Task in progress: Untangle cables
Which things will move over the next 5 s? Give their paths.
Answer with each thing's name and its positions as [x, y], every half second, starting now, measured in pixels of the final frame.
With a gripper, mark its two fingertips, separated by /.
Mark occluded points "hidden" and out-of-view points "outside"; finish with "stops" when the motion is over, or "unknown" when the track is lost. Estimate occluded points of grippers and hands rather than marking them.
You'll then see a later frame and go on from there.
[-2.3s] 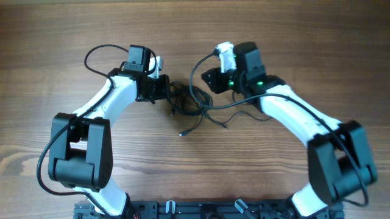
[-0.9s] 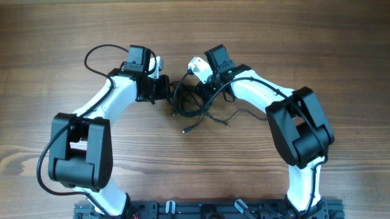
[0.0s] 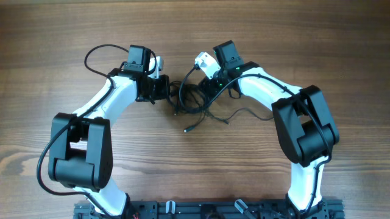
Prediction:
tangled black cables: [196, 102] [199, 97] [201, 93] [202, 93] [202, 101] [202, 100] [205, 99] [210, 98] [212, 98] [216, 92] [219, 96]
robot's left gripper: [170, 91]/[170, 91] [170, 91]/[170, 91] [170, 91]/[170, 91] [172, 91]/[173, 91] [162, 92]/[163, 92] [167, 92]/[167, 92] [167, 92]/[168, 92] [167, 92]/[169, 92] [162, 93]/[177, 90] [171, 89]/[176, 88] [181, 78]/[196, 77]
robot's right gripper: [199, 88]/[210, 77] [196, 94]/[205, 83] [195, 68]/[195, 68] [242, 81]/[242, 81] [222, 85]/[245, 85] [203, 94]/[217, 79] [194, 74]/[194, 73] [248, 88]/[251, 89] [214, 84]/[235, 82] [225, 90]/[225, 90] [227, 84]/[228, 84]

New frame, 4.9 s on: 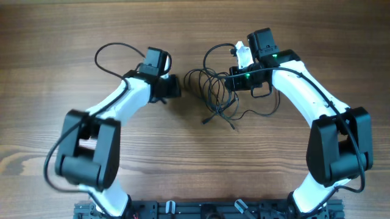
tangled black cables: [218, 95] [224, 101] [222, 102] [221, 105] [219, 108] [219, 108] [220, 109] [229, 105] stops
robot's left gripper: [169, 91]/[181, 89] [205, 91]/[219, 94] [209, 92]/[221, 96] [220, 87]/[230, 90] [214, 91]/[216, 91] [216, 88]/[223, 89] [213, 89]/[215, 89] [174, 85]/[195, 84] [181, 90]/[181, 90] [173, 86]/[193, 84] [181, 92]/[192, 91]
robot's right gripper: [227, 84]/[228, 84] [225, 88]/[245, 90] [231, 101]/[237, 102] [225, 107]/[225, 107] [236, 110]/[239, 111] [232, 108]/[236, 109] [237, 103]/[237, 103] [230, 91]/[257, 94] stops

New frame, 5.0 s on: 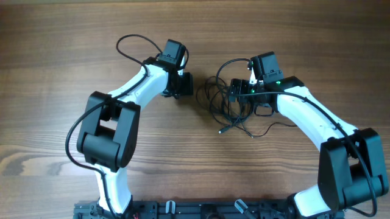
tangled black cables: [229, 105] [229, 105] [229, 105] [229, 105] [229, 105] [230, 105] [232, 105] [227, 99] [195, 77] [186, 102] [187, 112]
robot's left gripper: [181, 92]/[192, 91] [185, 77]/[186, 77] [177, 95]/[186, 94] [180, 94]/[189, 93] [192, 104]/[192, 104] [186, 101]/[197, 100] [205, 96]/[218, 96] [216, 94]/[216, 94] [189, 57]/[189, 57] [189, 91]/[189, 91] [190, 97]/[190, 97]
robot's right gripper: [229, 92]/[255, 97] [226, 93]/[251, 98] [225, 93]/[250, 97] [225, 92]/[250, 97] [225, 92]/[250, 96] [224, 87]/[247, 96] [244, 95]/[253, 101] [245, 94]/[252, 98] [228, 94]/[246, 104] [224, 96]/[244, 106] [229, 99]/[250, 109]

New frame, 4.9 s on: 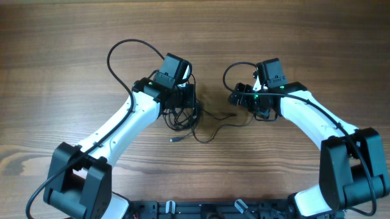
tangled black cables: [186, 113] [190, 108] [193, 103] [188, 103] [184, 102] [175, 101] [164, 100] [169, 102] [178, 103] [186, 104] [188, 103]
robot's left gripper: [190, 97]/[190, 97] [193, 89]/[193, 89] [195, 81]/[195, 81] [187, 72]/[187, 72] [180, 79]/[180, 79] [178, 71]/[181, 69] [137, 74]/[144, 71] [138, 85]/[139, 85] [179, 79]/[179, 79] [178, 85]/[188, 75] [175, 99]/[189, 91]
robot's right gripper: [229, 99]/[250, 109] [229, 101]/[250, 111] [226, 103]/[246, 113] [219, 97]/[240, 106] [220, 100]/[239, 108] [203, 88]/[206, 86] [187, 99]/[196, 97] [181, 102]/[196, 99] [175, 101]/[188, 97] [177, 99]/[177, 99] [189, 95]/[189, 95]

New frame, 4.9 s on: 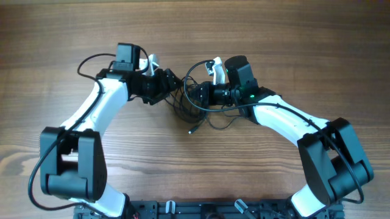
tangled black cables: [190, 103] [184, 102] [174, 100] [165, 98] [161, 97] [164, 98] [169, 96] [213, 97] [212, 92] [217, 92] [205, 91]
robot's left gripper: [171, 94]/[185, 85] [169, 104]/[169, 104] [139, 101]/[139, 101] [140, 99]/[140, 99] [141, 99]/[141, 99] [151, 99]/[152, 99] [153, 100]/[162, 97] [156, 105]/[171, 101] [148, 103]/[148, 103] [194, 96]/[202, 102] [207, 92]/[207, 92]
robot's right gripper: [189, 95]/[189, 95] [194, 84]/[194, 84] [241, 49]/[242, 49] [226, 74]/[237, 78] [181, 105]/[192, 109] [181, 106]/[182, 106] [201, 70]/[201, 70] [208, 65]/[208, 65] [218, 53]/[218, 53] [223, 50]/[223, 50] [220, 57]/[220, 57]

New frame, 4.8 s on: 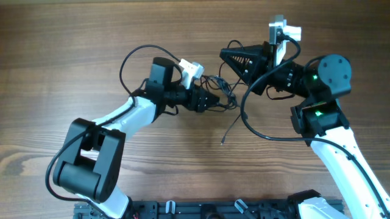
tangled black cables: [219, 92] [185, 86] [168, 81] [194, 104] stops
robot's left gripper: [207, 92]/[219, 99] [162, 91]/[162, 91] [145, 76]/[145, 76] [170, 88]/[177, 85] [190, 85]/[196, 85] [185, 86]/[188, 86] [166, 79]/[180, 77] [186, 82]/[201, 83] [189, 85]/[191, 85] [188, 85]/[191, 85] [184, 85]/[187, 85]
robot's right gripper: [221, 54]/[221, 54] [218, 58]/[218, 58] [223, 70]/[223, 70] [241, 103]/[241, 103] [232, 120]/[249, 124] [219, 92]/[233, 94] [234, 115]/[258, 120] [232, 84]/[243, 85] [208, 100]/[215, 100] [192, 98]/[192, 98] [179, 114]/[187, 114]

